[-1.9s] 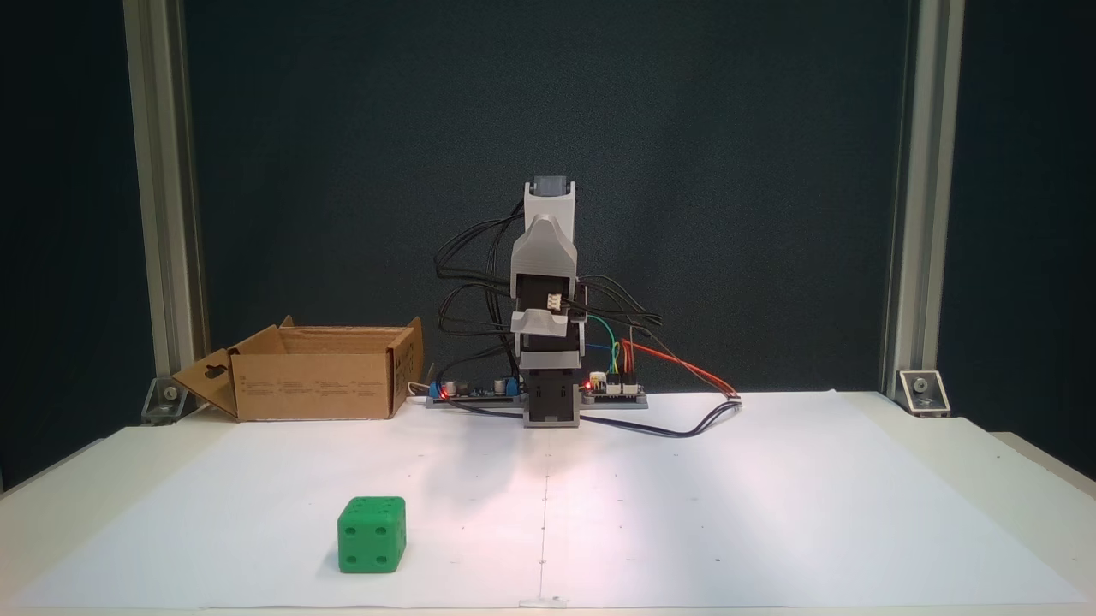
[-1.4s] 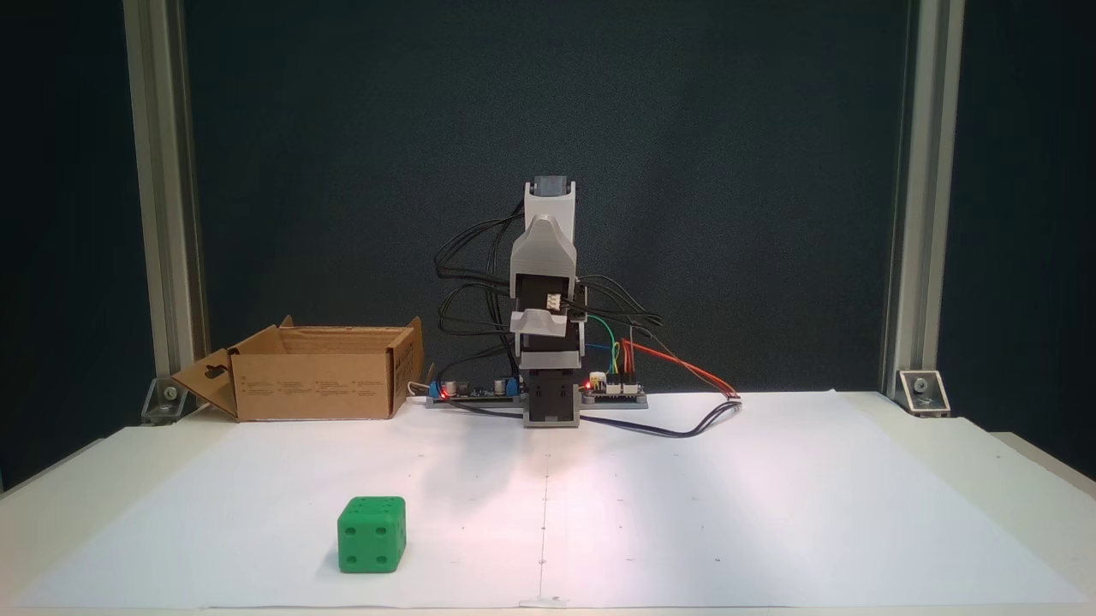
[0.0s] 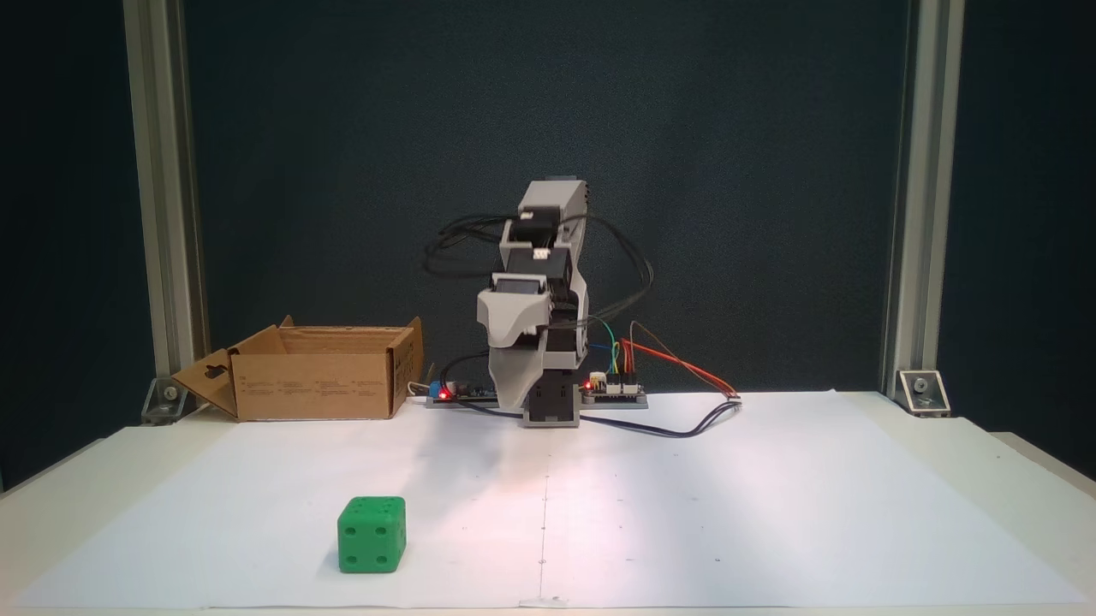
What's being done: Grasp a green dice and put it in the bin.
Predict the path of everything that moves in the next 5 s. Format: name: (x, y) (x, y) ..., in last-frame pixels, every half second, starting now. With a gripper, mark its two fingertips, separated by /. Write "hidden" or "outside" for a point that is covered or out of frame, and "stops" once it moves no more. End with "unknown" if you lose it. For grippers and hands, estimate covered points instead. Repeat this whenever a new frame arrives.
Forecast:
gripper: (511, 292)/(511, 356) (467, 273)/(485, 314) (391, 288)/(427, 318) (355, 230)/(378, 272) (335, 279)/(359, 315) (329, 386)/(354, 397) (326, 429)/(349, 431) (316, 478)/(342, 471) (312, 480)/(338, 475) (316, 481)/(341, 476) (308, 487)/(334, 484)

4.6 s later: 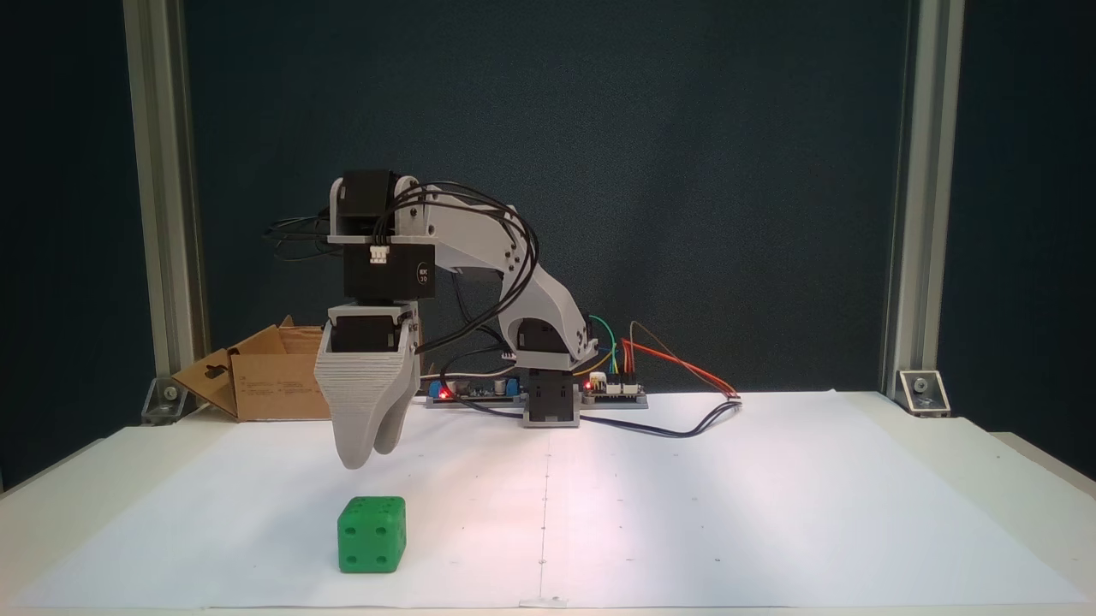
green dice: (372, 534) (372, 534) (372, 534) (372, 533) (371, 531) (370, 528) (379, 428) (394, 264) (322, 257) (326, 316) (315, 370)
gripper: (317, 482)/(342, 477) (307, 494)/(333, 490) (310, 550)/(337, 536) (306, 581)/(333, 566) (311, 592)/(336, 574) (312, 609)/(331, 595) (306, 574)/(323, 565) (330, 269)/(346, 287) (226, 220)/(255, 237) (289, 333)/(315, 338) (246, 311)/(297, 326)

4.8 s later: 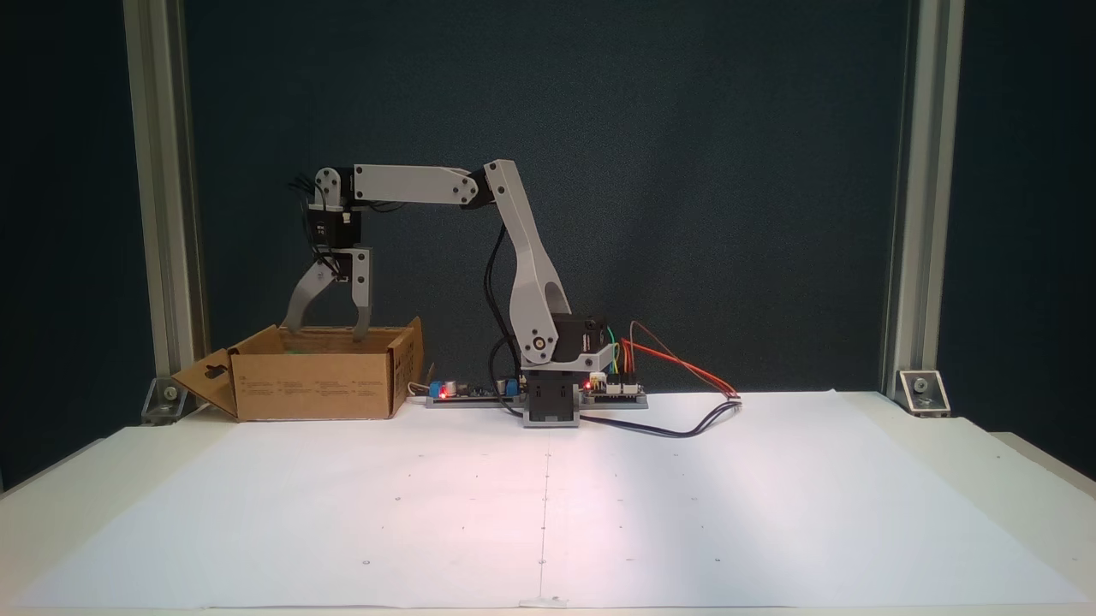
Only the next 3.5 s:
gripper: (259, 322)/(303, 333) (191, 208)/(252, 251) (438, 195)/(460, 267) (523, 143)/(526, 228) (528, 142)/(529, 223) (534, 176)/(533, 247) stops

